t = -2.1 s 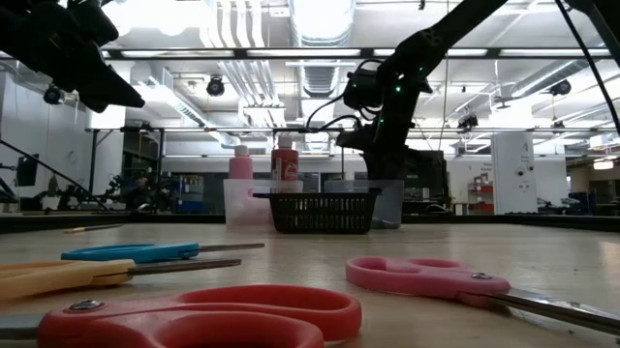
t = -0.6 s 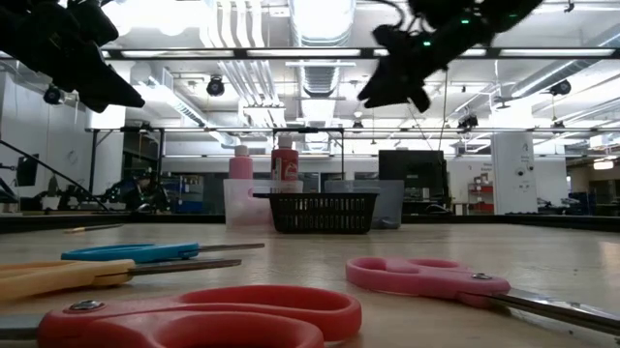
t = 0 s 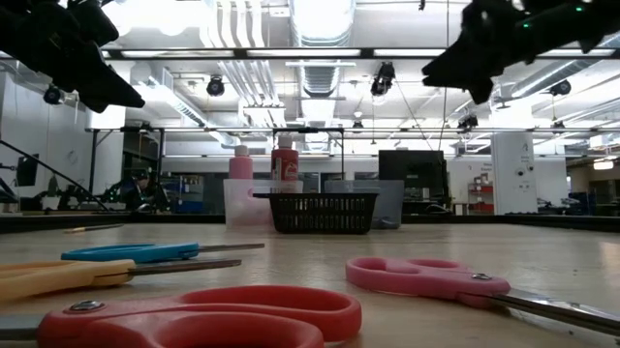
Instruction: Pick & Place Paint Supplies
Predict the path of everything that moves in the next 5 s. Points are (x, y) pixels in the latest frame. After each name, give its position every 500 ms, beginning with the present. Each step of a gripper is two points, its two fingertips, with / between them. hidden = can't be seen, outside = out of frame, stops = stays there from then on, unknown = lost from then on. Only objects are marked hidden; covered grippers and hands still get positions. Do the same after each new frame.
robot's left gripper: (144, 105)/(139, 100) (144, 105)/(139, 100) (144, 105)/(139, 100) (144, 104)/(140, 99) (154, 100)/(153, 94) (145, 98)/(149, 86) (104, 132)/(115, 126) (94, 170)/(106, 172) (97, 198)/(109, 200) (91, 225)/(104, 226) (95, 220)/(107, 221)
robot's right gripper: (421, 73)/(421, 82) (432, 63)/(432, 73) stops

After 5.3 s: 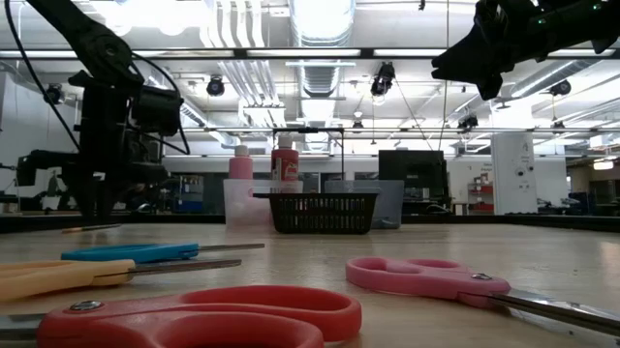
thin paintbrush: (92, 228) (94, 228) (106, 227) (122, 220) (153, 183) (185, 146) (230, 115) (294, 95) (358, 85) (397, 136) (397, 187)
robot's left gripper: (88, 218)/(100, 221) (90, 229)/(103, 230) (100, 230)/(109, 231) (104, 231)/(105, 231) (123, 218)/(124, 218) (164, 178)/(164, 178) (229, 93)/(230, 93) (292, 68)/(292, 67) (361, 78)/(361, 77) (400, 131)/(401, 130) (393, 189)/(393, 189)

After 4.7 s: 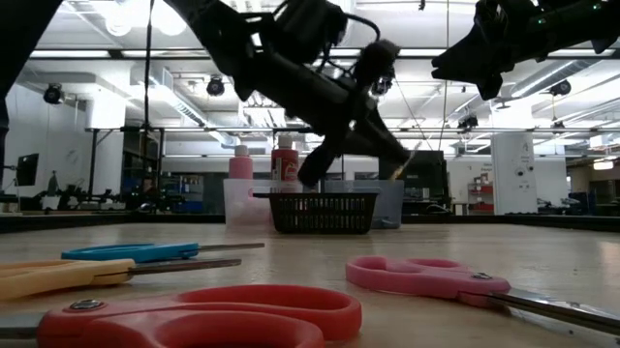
thin paintbrush: (406, 160) (391, 204) (392, 182) (391, 164) (387, 199) (379, 223) (368, 235) (372, 243) stops
robot's left gripper: (405, 157)/(405, 156) (390, 205)/(390, 205) (390, 186)/(391, 185) (390, 156)/(391, 155) (386, 194)/(386, 193) (375, 223)/(376, 222) (368, 228)/(375, 223) (370, 212)/(382, 203) (371, 95)/(378, 86) (310, 27)/(312, 19) (207, 14)/(205, 5)

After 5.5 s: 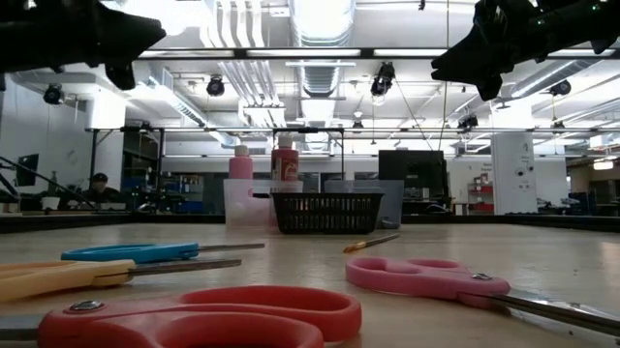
robot's left gripper: (166, 31)/(162, 23) (168, 68)/(165, 61) (168, 69)/(165, 62) (167, 93)/(164, 87) (162, 122)/(159, 118) stops
robot's right gripper: (431, 66)/(431, 75) (431, 66)/(431, 75) (431, 66)/(431, 75) (431, 66)/(431, 75) (429, 61)/(429, 70) (422, 48)/(419, 59) (393, 108)/(383, 112) (391, 182)/(374, 185) (392, 239)/(374, 236) (391, 253)/(376, 248) (389, 254)/(383, 252)

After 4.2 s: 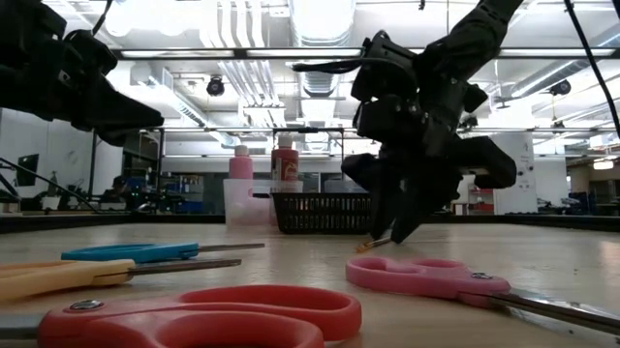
thin paintbrush: (378, 243) (378, 243) (376, 239) (372, 231) (355, 143) (366, 113) (377, 159) (372, 183) hidden hidden hidden
robot's right gripper: (391, 241)/(374, 238) (392, 254)/(376, 249) (387, 253)/(386, 253) (383, 232)/(382, 232) (359, 149)/(359, 149) (362, 112)/(363, 112) (373, 158)/(373, 158) (367, 178)/(367, 178) (363, 178)/(369, 182) (355, 144)/(360, 148) (361, 37)/(363, 42)

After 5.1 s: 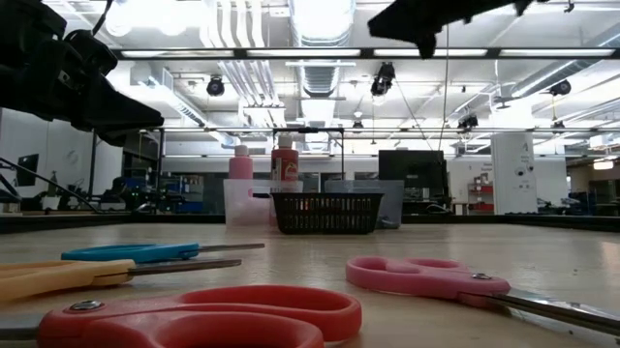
pink-handled scissors: (471, 287) (471, 287) (471, 287) (471, 287) (471, 287) (471, 287) (471, 287) (471, 287) (473, 287) (479, 283) (480, 276)
robot's right gripper: (366, 29)/(368, 35) (391, 27)/(391, 34) (395, 26)/(396, 36) (382, 54)/(391, 65) (417, 120)/(432, 129) (424, 186)/(447, 195) (427, 227)/(451, 232) (432, 264)/(455, 266) (444, 275)/(465, 274) (462, 275)/(475, 273) (468, 273)/(469, 273)

